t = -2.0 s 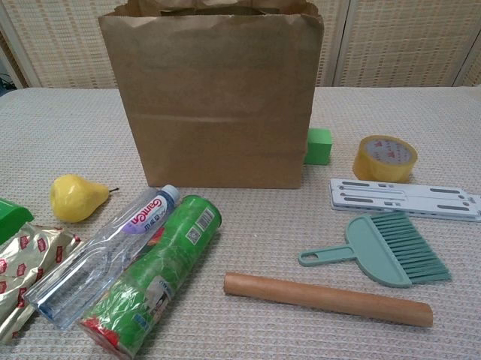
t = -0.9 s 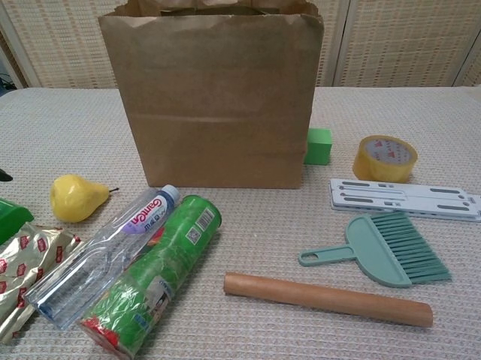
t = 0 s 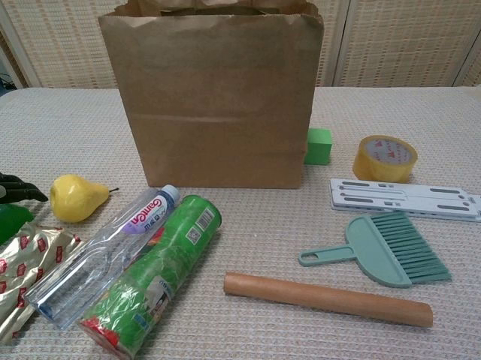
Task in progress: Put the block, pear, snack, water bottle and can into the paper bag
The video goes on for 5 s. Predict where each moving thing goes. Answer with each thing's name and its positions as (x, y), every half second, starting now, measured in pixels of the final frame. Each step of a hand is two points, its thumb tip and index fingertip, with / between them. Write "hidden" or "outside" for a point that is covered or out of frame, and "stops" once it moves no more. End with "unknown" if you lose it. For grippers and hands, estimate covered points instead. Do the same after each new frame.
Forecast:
dark green block: (11, 219) (10, 215) (4, 148) (1, 11) hidden (165, 5) hidden hidden hidden hidden hidden
left robot hand: (0, 234)/(47, 200) (0, 232)/(25, 204) (0, 169)/(5, 138) outside outside (153, 2)/(183, 0) (163, 0)/(192, 0) outside (5, 103)/(35, 54) (36, 189)/(80, 129) (80, 207)/(119, 152)

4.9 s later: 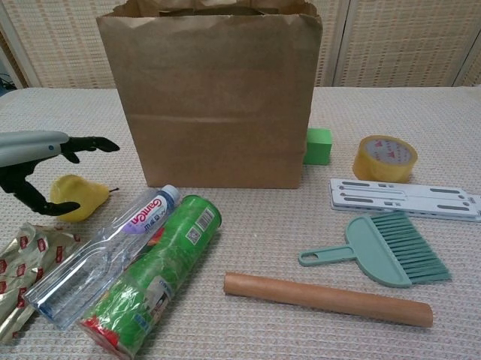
yellow pear: (77, 198) (77, 198) (77, 198) (43, 138) (17, 25) hidden (153, 7) hidden hidden hidden hidden
left robot hand: (80, 205)/(119, 148) (81, 215)/(118, 164) (80, 220)/(110, 185) (55, 160)/(76, 125) outside outside (182, 11)/(188, 0) (154, 8)/(177, 1) (54, 32)/(64, 5) (0, 45)/(5, 7) outside

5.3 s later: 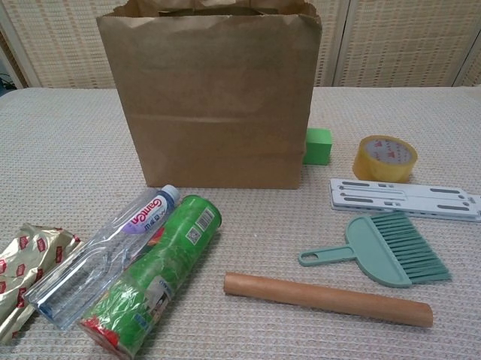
gold foil snack packet: (28, 272) (28, 272) (28, 272) (31, 270) (34, 265) (32, 256) (12, 141) (34, 38) hidden (185, 7) hidden
left robot hand: outside outside outside (2, 286)/(41, 246) (10, 279)/(51, 247) (17, 271)/(43, 253) outside outside outside (159, 11)/(184, 0) outside

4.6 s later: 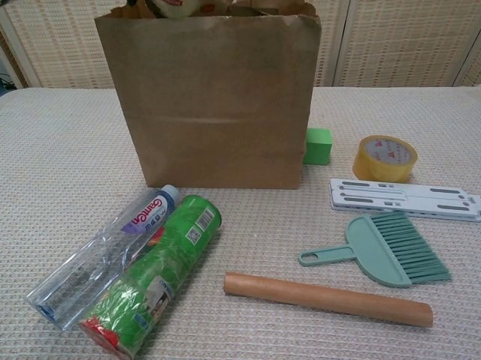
clear plastic water bottle: (102, 259) (102, 259) (102, 259) (102, 259) (102, 259) (102, 259) (105, 261) (105, 261) (102, 260) (101, 259) (84, 241)
left robot hand: (159, 11)/(184, 0) outside outside outside (0, 202)/(29, 173) (16, 257)/(91, 239) (51, 275)/(129, 263) (67, 264)/(141, 256) (72, 259)/(142, 251) (81, 251)/(144, 252) (71, 238)/(127, 239)

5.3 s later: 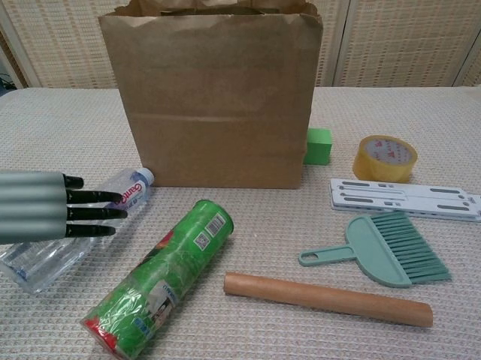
clear plastic water bottle: (73, 229) (29, 151) (18, 60) hidden hidden (186, 5) hidden hidden hidden hidden hidden
left robot hand: (64, 229)/(116, 231) (15, 151)/(57, 157) (7, 42)/(48, 40) (17, 2)/(49, 0) outside (188, 2)/(218, 0) (197, 4)/(228, 0) (153, 2)/(187, 0) (75, 15)/(110, 5) (19, 117)/(65, 101) (11, 262)/(83, 256)

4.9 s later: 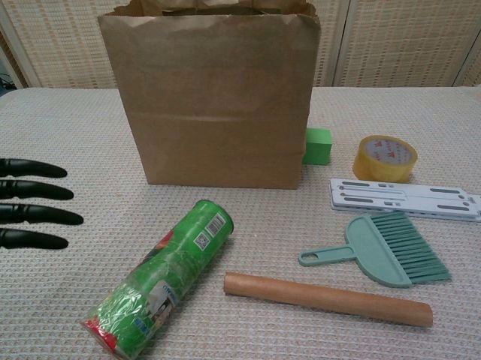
green chip can: (159, 281) (159, 281) (159, 281) (170, 281) (163, 288) (127, 257) (68, 159) (33, 51) (55, 7) (119, 1) (154, 3)
left robot hand: (0, 251)/(68, 244) (42, 291)/(125, 289) (99, 299)/(180, 297) (129, 290)/(200, 307) (129, 298)/(191, 322) (97, 263)/(155, 284) (43, 165)/(100, 175) (14, 51)/(67, 50) (14, 4)/(56, 0) outside outside

